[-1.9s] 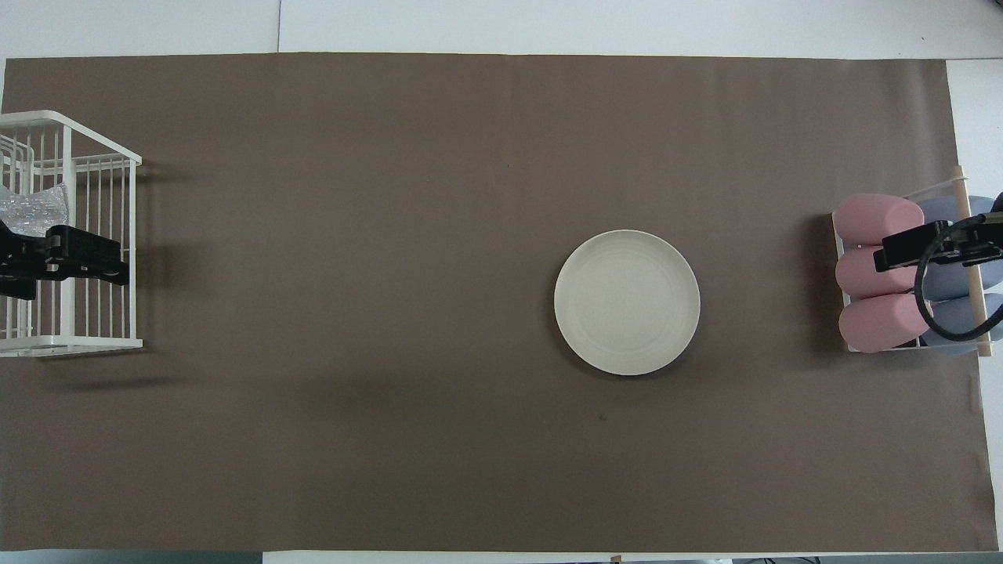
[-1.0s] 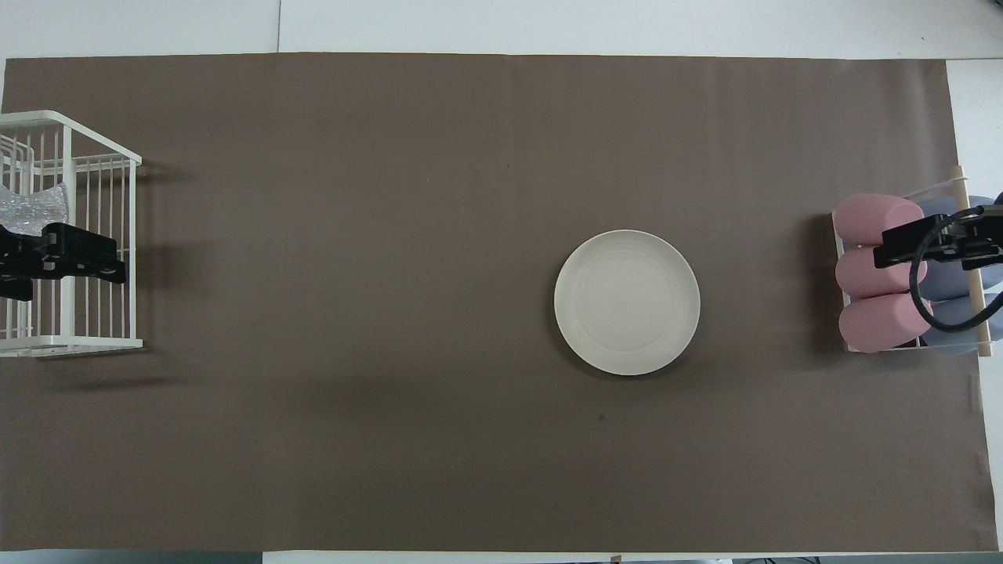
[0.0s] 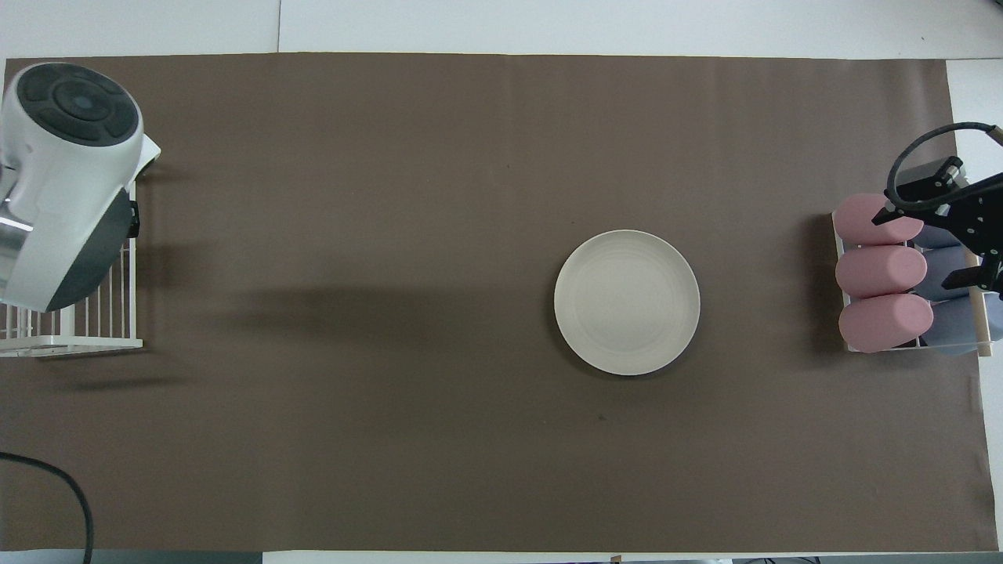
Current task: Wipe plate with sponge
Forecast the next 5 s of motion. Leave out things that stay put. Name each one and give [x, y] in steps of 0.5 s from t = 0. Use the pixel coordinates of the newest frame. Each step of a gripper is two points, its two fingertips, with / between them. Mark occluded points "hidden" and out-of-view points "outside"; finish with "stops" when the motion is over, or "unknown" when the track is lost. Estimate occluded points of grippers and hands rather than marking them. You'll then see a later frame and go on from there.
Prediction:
silver mesh sponge: hidden hidden hidden hidden hidden hidden [161, 241] [246, 244] [357, 291] [439, 330] [471, 346]
robot's left gripper: [92, 237]/outside [92, 218]/[10, 204] [79, 214]/outside [47, 211]/[28, 209] [41, 208]/[37, 208] [42, 203]/[37, 203] [126, 217]/[123, 219] [215, 218]/[213, 221] [328, 277]/[328, 279] [410, 315]/[411, 317] [444, 334]/[444, 335]
robot's right gripper: [948, 274]/[882, 215] [936, 274]/[883, 204] [894, 288]/[866, 206] [820, 306]/[800, 222] [751, 323]/[740, 237] [665, 342]/[659, 256] [613, 351]/[606, 270] [614, 346]/[608, 267] [613, 347]/[606, 267] [578, 374]/[562, 294] [534, 408]/[512, 328]

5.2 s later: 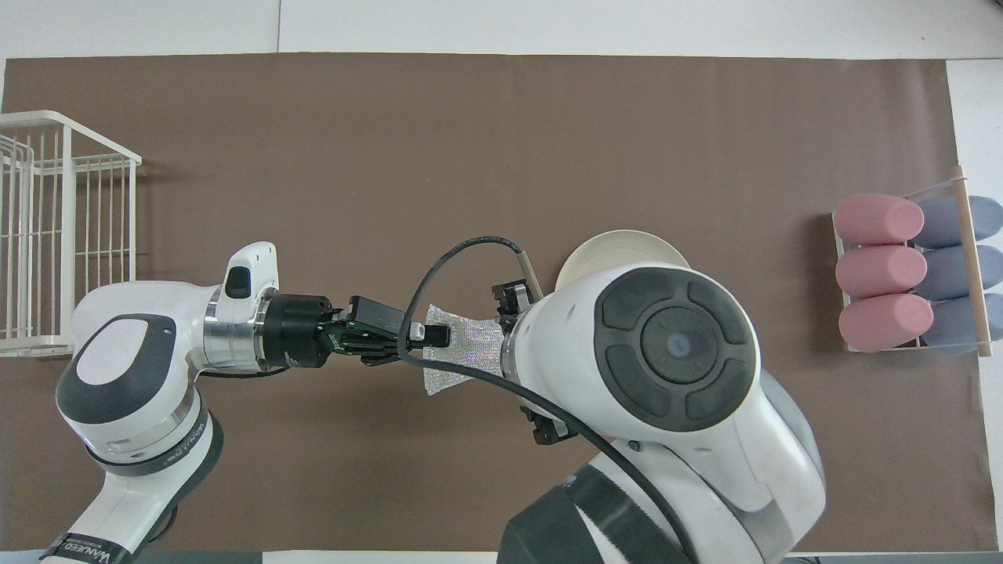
silver mesh sponge: [473, 348] [473, 348] [473, 348] [468, 349] [464, 349] [508, 336] [563, 314] [603, 300] [619, 306] [619, 306] [606, 307]
robot's left gripper: [444, 334]/[444, 335] [444, 334]/[444, 336] [444, 334]/[444, 336] [444, 334]/[444, 336] [448, 338]/[448, 339] [441, 331]/[440, 351] [380, 309]/[354, 336] [289, 298]/[235, 317] [171, 312]/[87, 320] [142, 306]/[52, 315] [142, 306]/[51, 316]
robot's right gripper: [531, 401]/[507, 321] [516, 396]/[494, 318] [508, 392]/[488, 315] [498, 373]/[490, 330] [494, 355]/[492, 345] [519, 345]/[518, 338] [617, 302]/[616, 296] [622, 305]/[622, 299] [646, 305]/[646, 299] [641, 304]/[641, 298] [623, 307]/[623, 302]

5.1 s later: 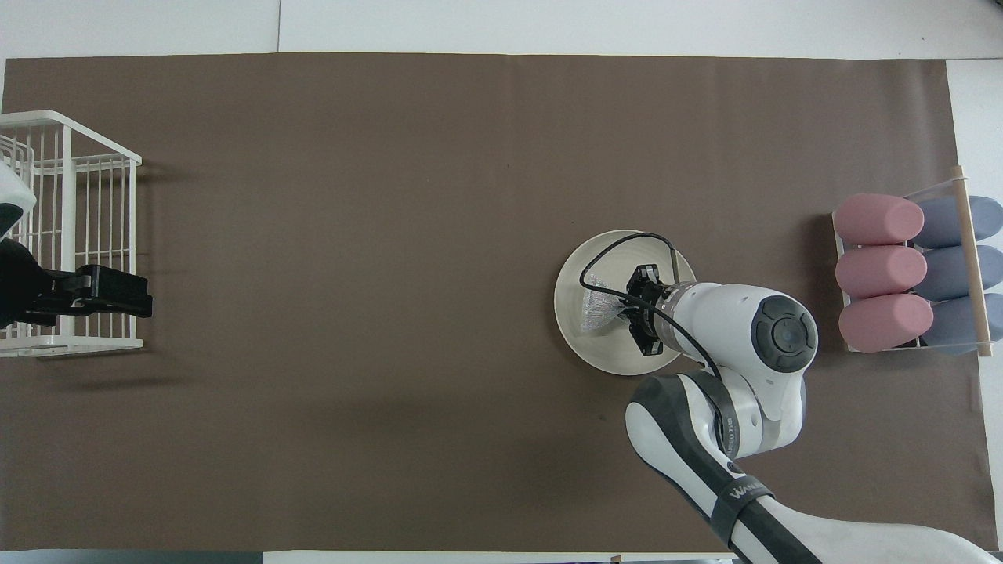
silver mesh sponge: [602, 307] [645, 291] [620, 293] [591, 296] [617, 289] [642, 282] [637, 284] [578, 302] [574, 299] [567, 284] [498, 302]
robot's left gripper: [141, 307]/[50, 316] [141, 307]/[50, 316] [141, 307]/[51, 316] [141, 307]/[51, 316] [141, 307]/[51, 316] [142, 307]/[51, 316] [143, 307]/[53, 316] [143, 307]/[53, 316] [143, 307]/[52, 316] [155, 305]/[74, 318] [245, 292]/[201, 317]
robot's right gripper: [624, 307]/[623, 301] [666, 292]/[666, 287] [674, 291]/[674, 285] [611, 301]/[611, 295] [598, 306]/[598, 300] [665, 284]/[665, 279] [660, 286]/[660, 281] [596, 312]/[596, 306] [600, 310]/[600, 305] [595, 292]/[595, 286] [536, 311]/[536, 304]

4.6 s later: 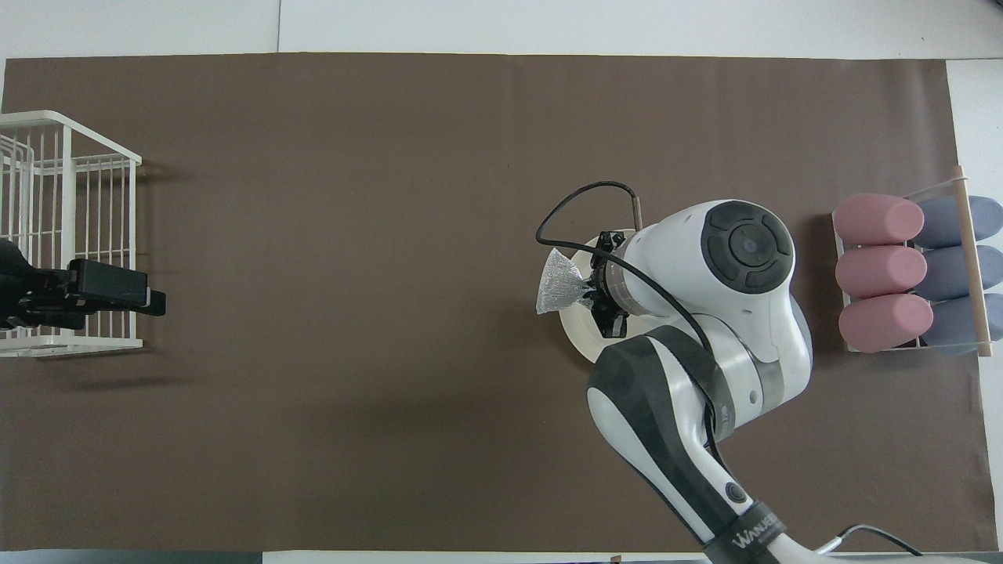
silver mesh sponge: [561, 284] [493, 302] [470, 293] [467, 275] [466, 267] [468, 263] [474, 259] [454, 253] [360, 256] [235, 263] [149, 266]
robot's left gripper: [156, 304]/[79, 319] [258, 290]/[219, 316] [356, 291]/[346, 311] [439, 280]/[428, 299] [455, 261]/[447, 282] [472, 267]/[469, 273] [474, 265]/[473, 267] [454, 264]/[452, 266] [355, 241]/[352, 243] [235, 271]/[229, 272] [95, 261]/[87, 261]
robot's right gripper: [589, 293]/[589, 286] [530, 312]/[530, 305] [510, 301]/[510, 293] [507, 287]/[507, 280] [504, 278]/[505, 270] [507, 274]/[507, 267] [512, 276]/[513, 256] [606, 308]/[597, 233] [791, 349]/[747, 276] [912, 328]/[828, 291] [934, 305]/[850, 310]

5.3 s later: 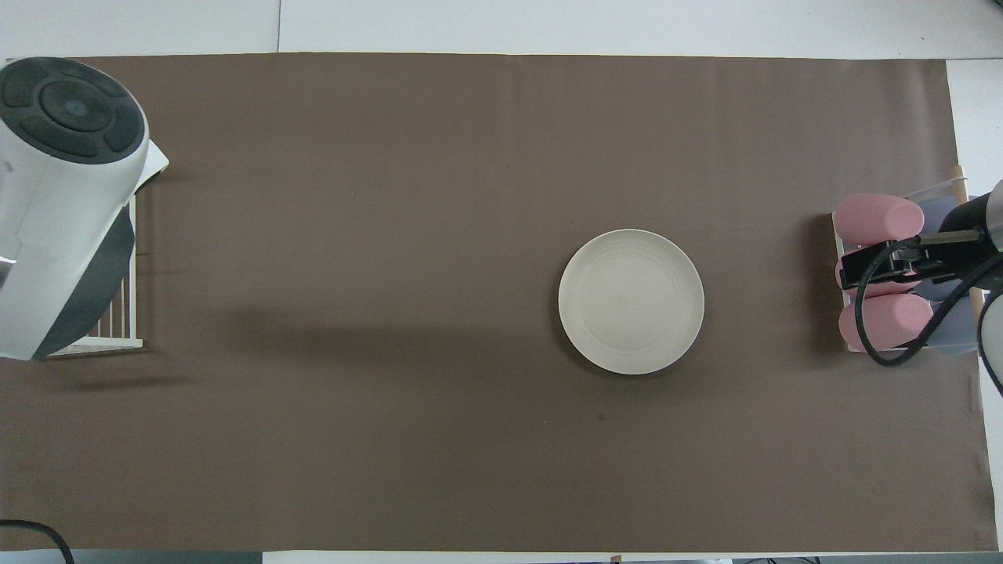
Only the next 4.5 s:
robot's left gripper: [31, 250]/[23, 250] [37, 220]/[30, 218] [47, 222]/[41, 220] [63, 224]/[57, 223] [75, 227]/[38, 219] [80, 227]/outside [92, 217]/outside [84, 237]/outside [109, 294]/[21, 308] [100, 280]/[12, 296]
robot's right gripper: [932, 273]/[847, 278] [907, 270]/[824, 280] [914, 268]/[832, 276] [947, 258]/[866, 270] [976, 241]/[889, 254] [977, 244]/[891, 255] [990, 246]/[903, 254] [982, 244]/[896, 254] [979, 244]/[893, 254] [970, 239]/[886, 249]

